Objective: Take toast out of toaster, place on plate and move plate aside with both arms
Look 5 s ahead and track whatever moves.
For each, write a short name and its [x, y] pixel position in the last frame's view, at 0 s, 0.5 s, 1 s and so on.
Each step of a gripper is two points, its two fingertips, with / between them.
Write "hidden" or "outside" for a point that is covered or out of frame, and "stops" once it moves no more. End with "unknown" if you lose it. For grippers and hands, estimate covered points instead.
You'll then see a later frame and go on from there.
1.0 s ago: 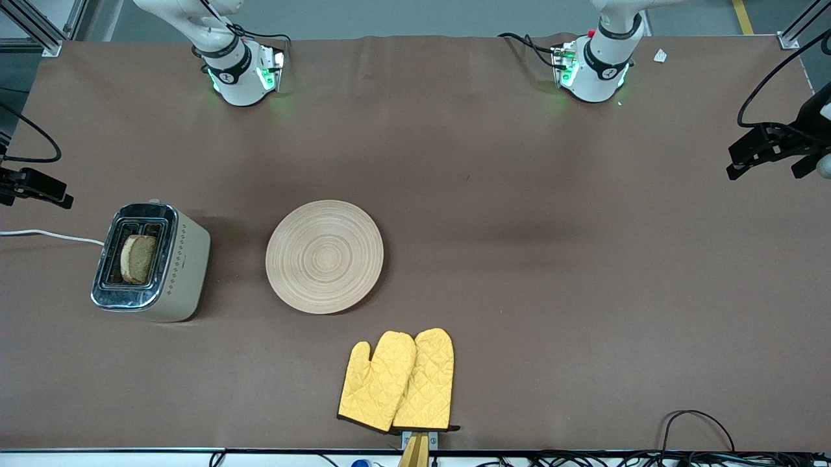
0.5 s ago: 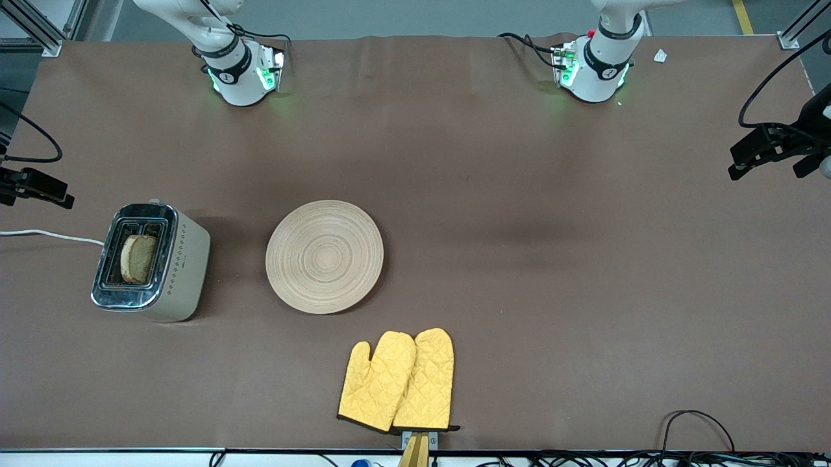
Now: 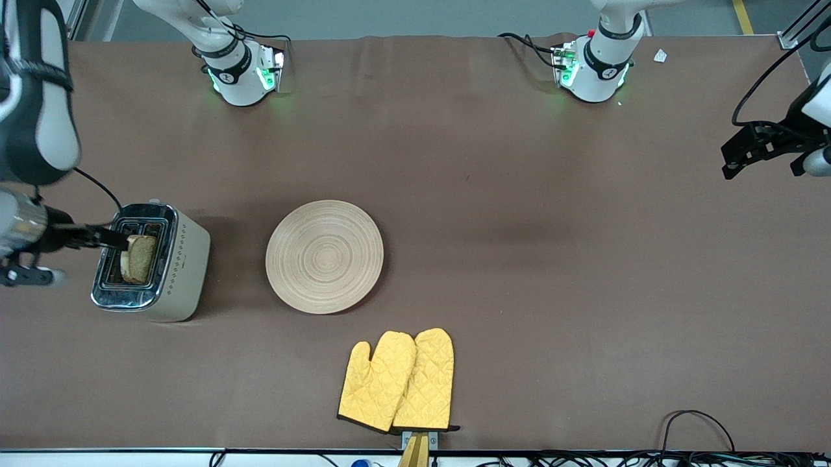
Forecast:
slice of toast: [142, 259] [141, 260] [140, 261] [138, 262] [188, 274] [277, 286] [332, 265] [329, 249] [320, 247] [313, 246] [313, 246]
robot's left gripper: [728, 175]/[791, 171] [724, 173]/[786, 170] [714, 175]/[773, 173] [714, 175]/[774, 173] [715, 175]/[774, 173] [715, 176]/[774, 173] [714, 176]/[773, 174] [710, 173]/[768, 170] [640, 177]/[683, 181] [522, 238]/[551, 240] [414, 259]/[438, 254]
robot's right gripper: [80, 244]/[124, 246] [107, 257]/[148, 259] [133, 250]/[152, 250] [125, 250]/[131, 250] [161, 262]/[165, 262] [268, 274]/[271, 274] [324, 252]/[327, 252] [316, 237]/[319, 237] [295, 237]/[308, 238] [241, 239]/[270, 233] [156, 239]/[195, 230]

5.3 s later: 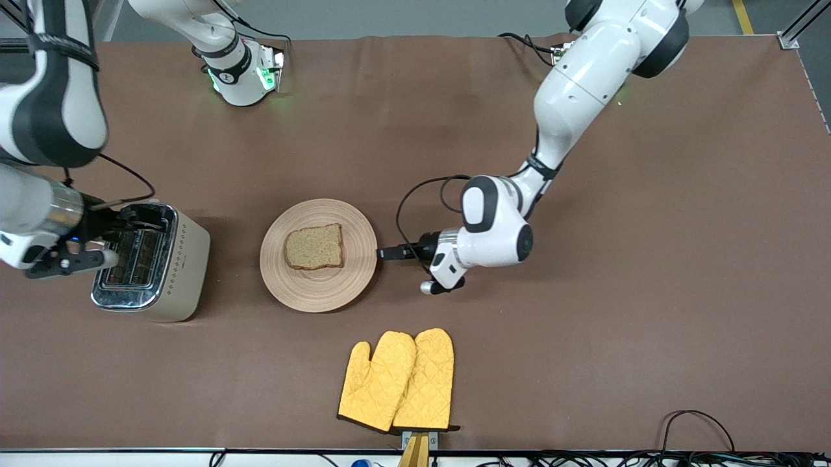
slice of toast: [313, 246] [313, 246] [312, 250] [341, 253] [433, 255] [539, 255] [586, 254] stops
round wooden plate: [318, 256] [318, 256] [317, 259] [346, 260] [439, 261] [547, 262] [595, 260] stops
robot's left gripper: [376, 254]/[400, 250] [357, 256]/[379, 253] [361, 254]/[365, 254] [379, 266]/[382, 266] [492, 270]/[494, 270] [617, 274]/[618, 275] [652, 264]/[653, 265] [667, 262]/[671, 268] [732, 264]/[764, 279] [690, 206]/[740, 219] [707, 176]/[766, 187]
robot's right gripper: [116, 237]/[159, 228] [16, 227]/[72, 220] [20, 209]/[74, 207] [28, 208]/[82, 206] [32, 201]/[86, 199] [24, 201]/[79, 199] stops

